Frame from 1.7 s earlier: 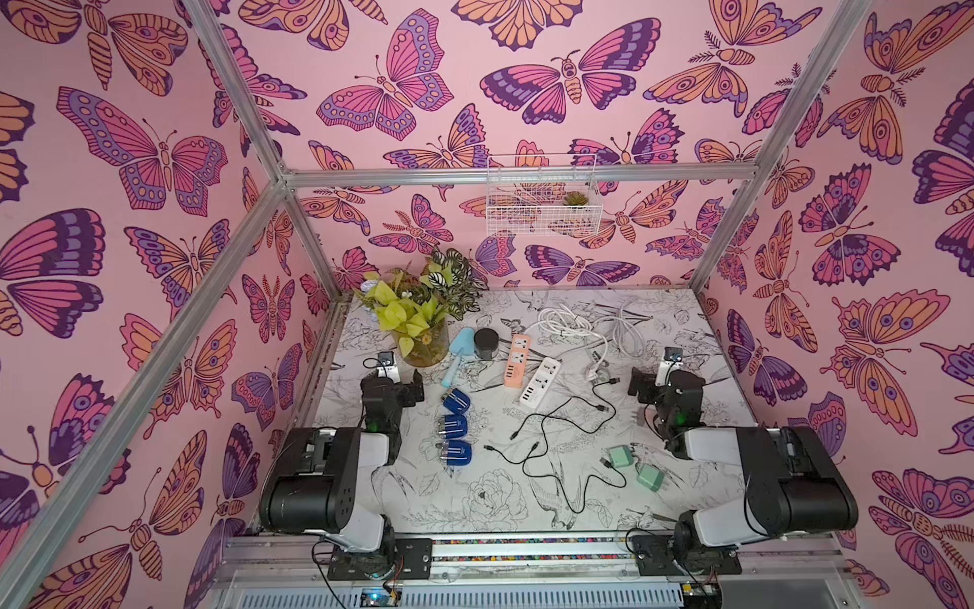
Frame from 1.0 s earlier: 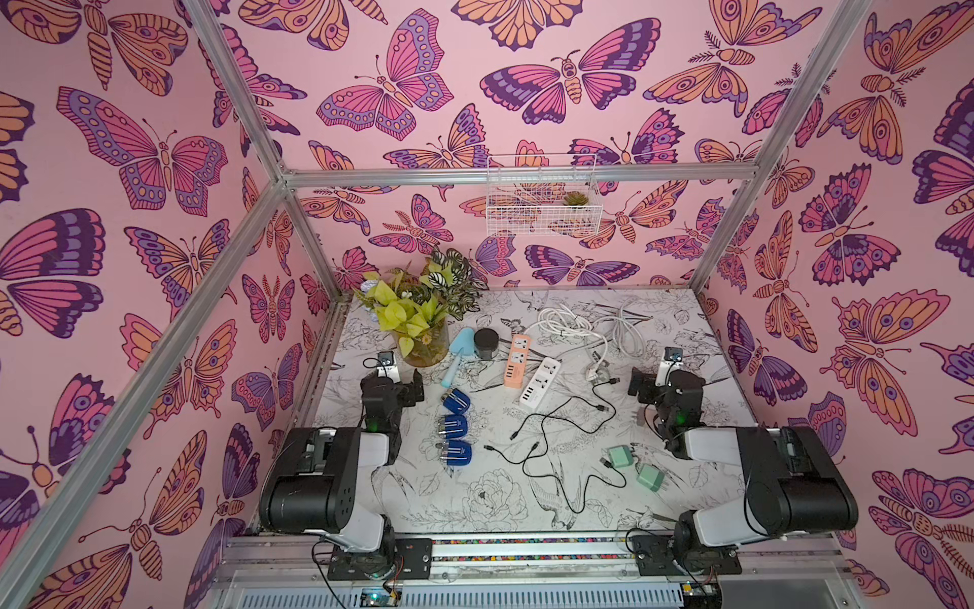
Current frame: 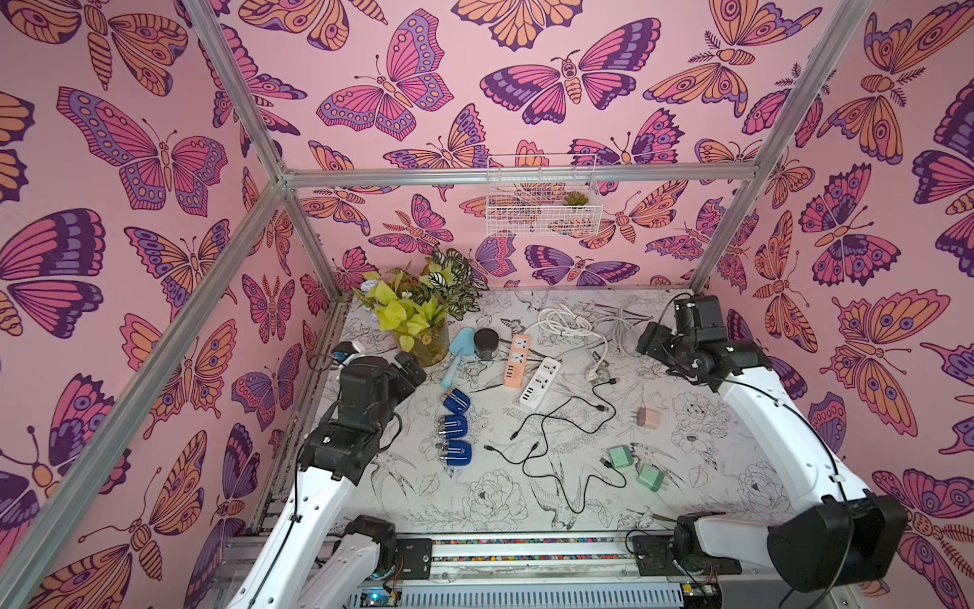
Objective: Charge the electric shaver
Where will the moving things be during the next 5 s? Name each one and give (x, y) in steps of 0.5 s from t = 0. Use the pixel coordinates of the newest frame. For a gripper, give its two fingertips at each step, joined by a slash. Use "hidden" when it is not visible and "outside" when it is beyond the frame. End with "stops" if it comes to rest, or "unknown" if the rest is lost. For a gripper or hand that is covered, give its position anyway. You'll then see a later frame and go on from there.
black USB cable: (543, 428) (543, 428) (543, 428) (543, 428) (543, 428) (543, 428) (545, 425) (546, 421) (547, 420) (548, 420) (551, 406)
robot's left gripper: (381, 382)/(413, 355) (451, 397)/(494, 389) (511, 389)/(539, 390) (545, 396)/(570, 400) (558, 392)/(581, 398) (565, 401)/(570, 403) (568, 387)/(569, 388) (564, 390)/(565, 391) (568, 385)/(569, 385) (566, 383)/(566, 383) (542, 380)/(571, 395)
robot's right gripper: (641, 338)/(672, 354) (625, 380)/(640, 389) (605, 387)/(616, 395) (613, 391)/(621, 399) (613, 394)/(621, 403) (607, 402)/(613, 411) (601, 379)/(605, 397) (589, 371)/(588, 402) (580, 384)/(577, 408) (578, 398)/(578, 399) (589, 346)/(588, 349)

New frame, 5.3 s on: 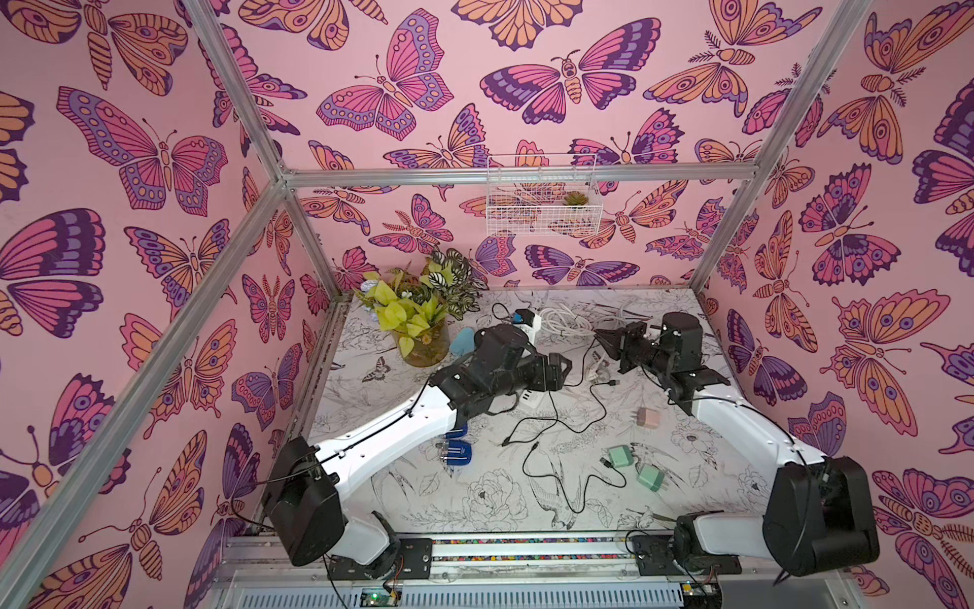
robot's left gripper: (541, 363)/(571, 365) (576, 354)/(585, 330) (596, 355)/(598, 331) (595, 347)/(596, 336) (595, 340)/(595, 339) (584, 340)/(584, 339) (585, 344)/(585, 338) (592, 344)/(593, 335) (595, 345)/(596, 339) stops

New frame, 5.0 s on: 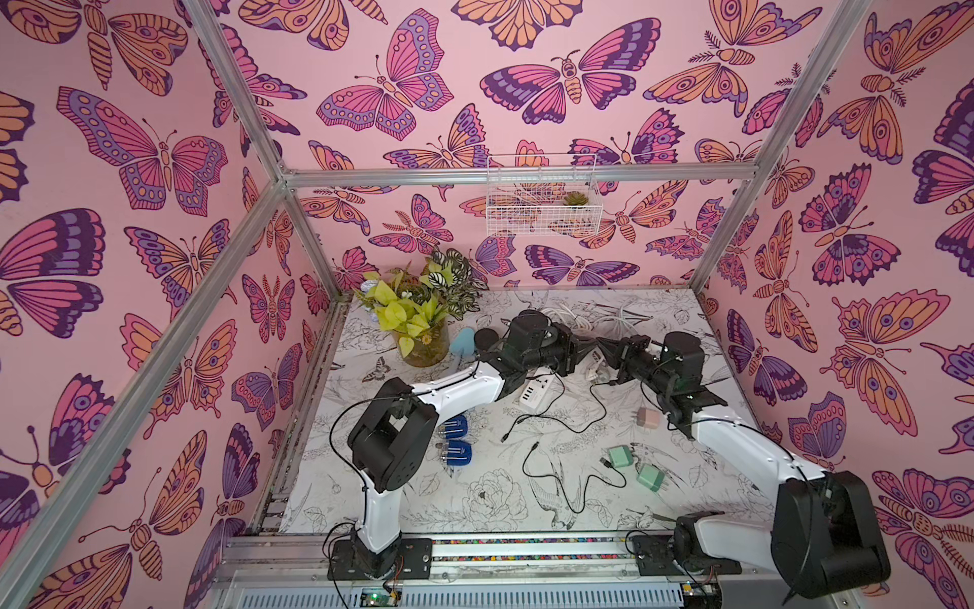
robot's left gripper: (596, 344)/(597, 342) (579, 357)/(579, 354) (574, 363)/(574, 361) stops
robot's right gripper: (597, 339)/(596, 341) (632, 346)/(630, 374) (650, 390)/(657, 424) (632, 398)/(641, 432) (630, 378)/(636, 407) (649, 349)/(660, 379) (649, 383)/(676, 404) (649, 396)/(669, 408) (648, 404)/(665, 416) stops

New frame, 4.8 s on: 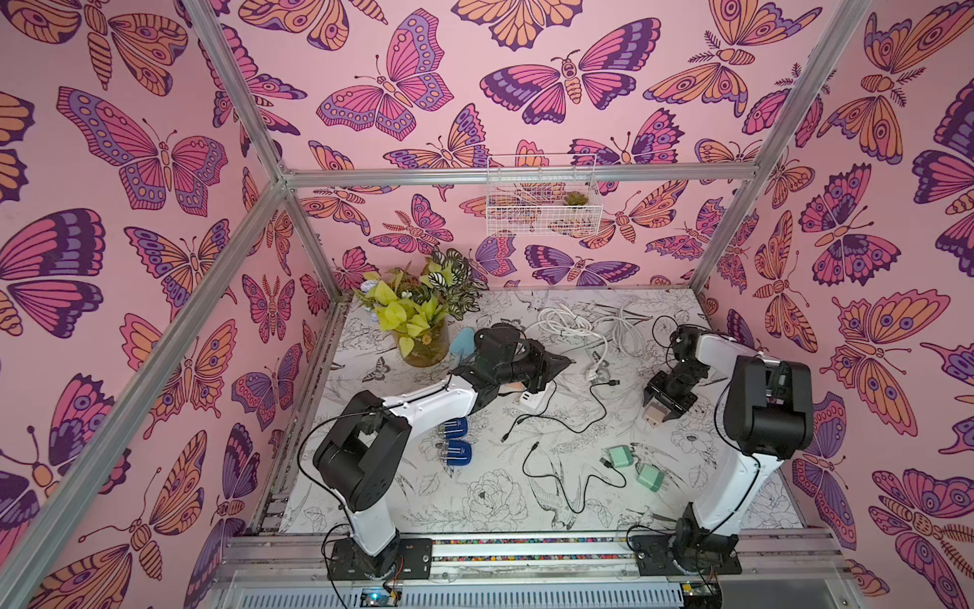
pink charger plug: (656, 411) (647, 396) (621, 373) (583, 347) stops
robot's left gripper: (569, 363)/(569, 361) (569, 363)/(569, 361) (567, 355)/(568, 353) (562, 343)/(562, 340) (559, 348)/(559, 346) (561, 349)/(562, 347) stops
robot's right gripper: (644, 406)/(662, 421) (645, 411)/(658, 424) (616, 356)/(618, 373) (581, 334)/(579, 350) (586, 333)/(583, 349) (582, 337)/(579, 353) stops

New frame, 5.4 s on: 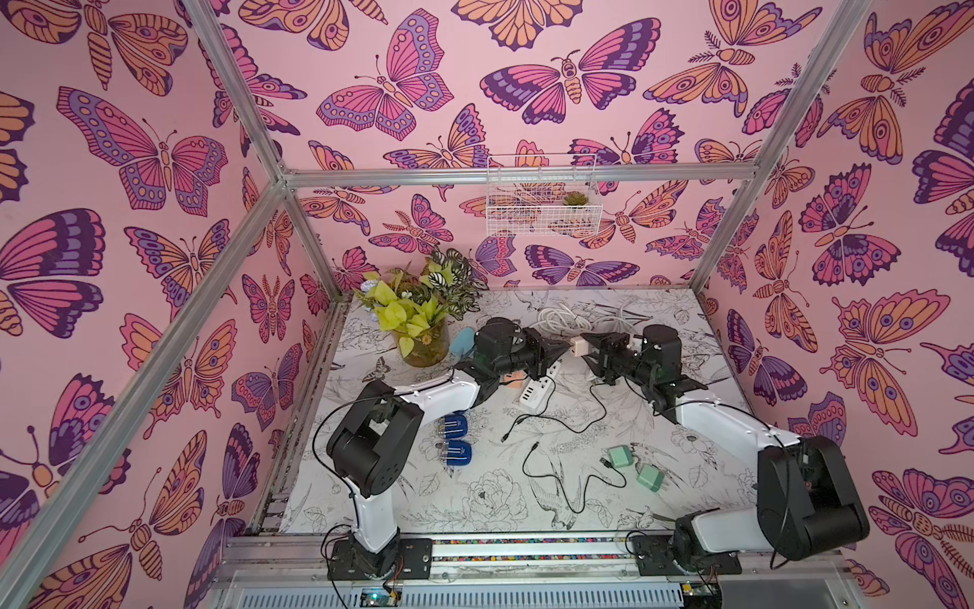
black USB cable: (539, 396) (539, 396) (538, 396) (533, 397) (531, 401) (530, 402) (530, 402) (530, 402) (530, 402) (528, 403) (509, 402)
pink charger plug: (580, 347) (577, 344) (576, 344) (562, 346) (555, 358) (550, 360) (552, 363) (552, 364) (552, 364) (549, 366) hidden
robot's left gripper: (569, 348)/(569, 345) (569, 345)/(569, 342) (568, 353)/(570, 339) (534, 365)/(547, 348) (522, 372)/(539, 367) (529, 372)/(545, 369) (534, 365)/(543, 363) (535, 365)/(543, 364) (535, 363)/(543, 363) (534, 365)/(542, 364) (477, 355)/(487, 353)
robot's right gripper: (580, 336)/(579, 351) (578, 334)/(576, 349) (576, 337)/(575, 352) (560, 333)/(561, 350) (551, 350)/(552, 368) (541, 350)/(541, 368) (539, 355)/(539, 373) (539, 355)/(539, 373) (539, 354)/(538, 371) (539, 351)/(538, 380) (573, 337)/(586, 366)

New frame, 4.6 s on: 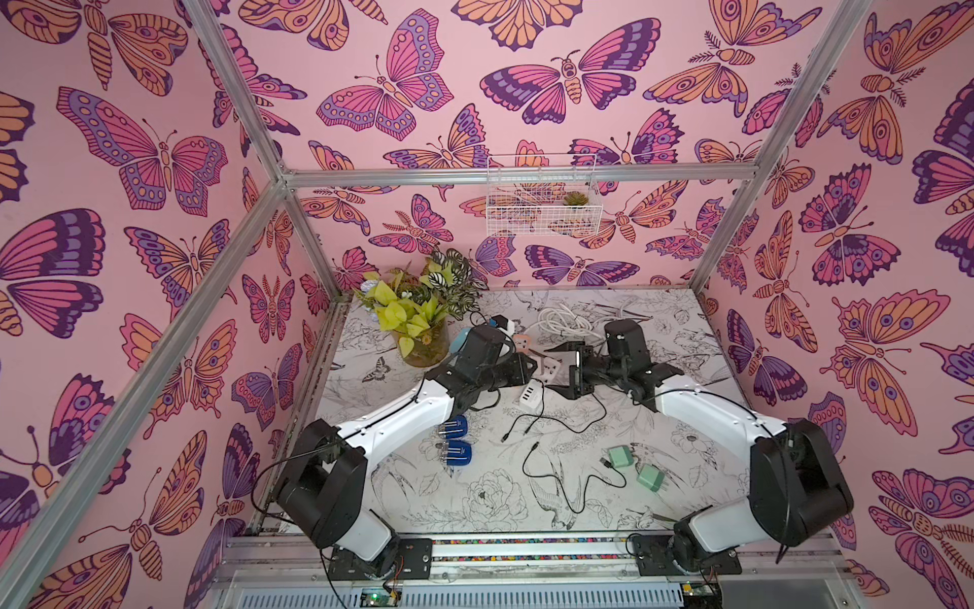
black USB cable: (528, 403) (504, 402) stops
pink charger plug: (548, 367) hidden hidden hidden hidden hidden hidden hidden hidden hidden (517, 352)
robot's left gripper: (527, 366)/(536, 365) (473, 348)/(483, 346) (505, 350)/(515, 349) (516, 348)/(525, 348) (515, 350)/(524, 350) (516, 350)/(525, 351) (517, 352)/(526, 353) (511, 362)/(530, 364) (519, 358)/(550, 358) (456, 397)/(474, 388) (475, 380)/(486, 368)
robot's right gripper: (546, 352)/(546, 384) (575, 343)/(590, 370) (572, 356)/(591, 377) (570, 367)/(590, 383) (570, 367)/(590, 383) (569, 370)/(589, 386) (570, 377)/(589, 393) (569, 378)/(590, 395) (559, 384)/(581, 397) (504, 402)/(520, 402) (513, 389)/(526, 389)

